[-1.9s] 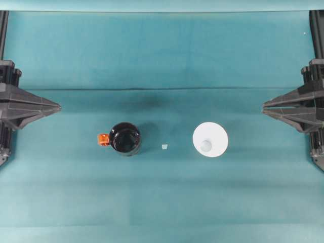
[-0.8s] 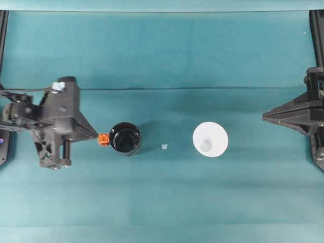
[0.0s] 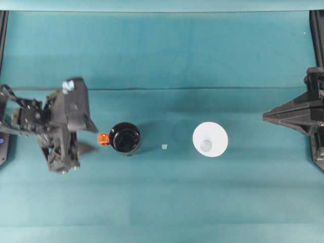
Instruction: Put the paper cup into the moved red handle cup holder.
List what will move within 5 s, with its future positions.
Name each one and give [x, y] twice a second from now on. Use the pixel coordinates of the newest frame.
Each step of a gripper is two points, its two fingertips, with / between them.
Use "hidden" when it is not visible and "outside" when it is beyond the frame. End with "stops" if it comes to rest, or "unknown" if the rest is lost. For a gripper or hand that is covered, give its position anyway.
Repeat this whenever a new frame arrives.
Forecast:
black cup holder with red handle: [123, 139] [123, 139] [123, 139] [123, 140] [124, 140] [124, 141] [130, 144] [152, 137] [166, 137] [165, 140] [164, 140]
robot's left gripper: [100, 130]/[101, 151] [102, 131]/[103, 161] [103, 126]/[105, 155] [109, 128]/[111, 156] [109, 129]/[110, 157] [110, 142]/[110, 151] [112, 146]/[111, 155] [138, 137]/[137, 147] [151, 133]/[151, 143] [153, 136]/[152, 145] [150, 137]/[149, 146]

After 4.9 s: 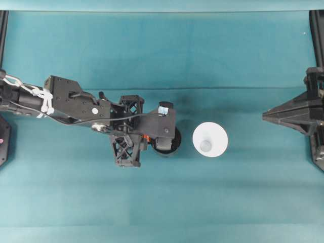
white paper cup: [210, 139] [210, 139] [210, 139] [210, 139] [210, 139] [210, 139] [210, 139] [210, 139] [210, 139] [210, 138] [189, 129]
robot's left gripper: [150, 137]/[149, 146] [150, 132]/[148, 151] [144, 128]/[142, 155] [114, 113]/[111, 144] [104, 110]/[101, 141] [100, 109]/[97, 141] stops
robot's right gripper: [266, 115]/[266, 115] [266, 115]/[266, 114] [266, 115]/[266, 115] [265, 115]/[265, 115] [249, 115]/[250, 113] [230, 132]/[240, 101] [217, 138]/[228, 107] [207, 143]/[218, 114] [212, 130]/[213, 128] [211, 128]/[211, 128] [195, 98]/[195, 98]

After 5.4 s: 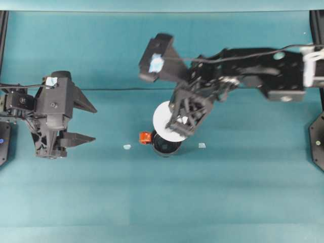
white paper cup: [173, 121] [165, 137] [165, 141] [166, 143] [170, 146] stops
robot's right gripper: [173, 108]/[173, 108] [166, 123]/[166, 123] [168, 128]/[168, 128] [164, 131]/[165, 127] [163, 143]/[173, 114] [160, 134]/[170, 102] [167, 136]/[173, 99] [186, 137]/[191, 99] [218, 136]/[220, 99] [230, 137]/[232, 99] [235, 137]/[236, 99]

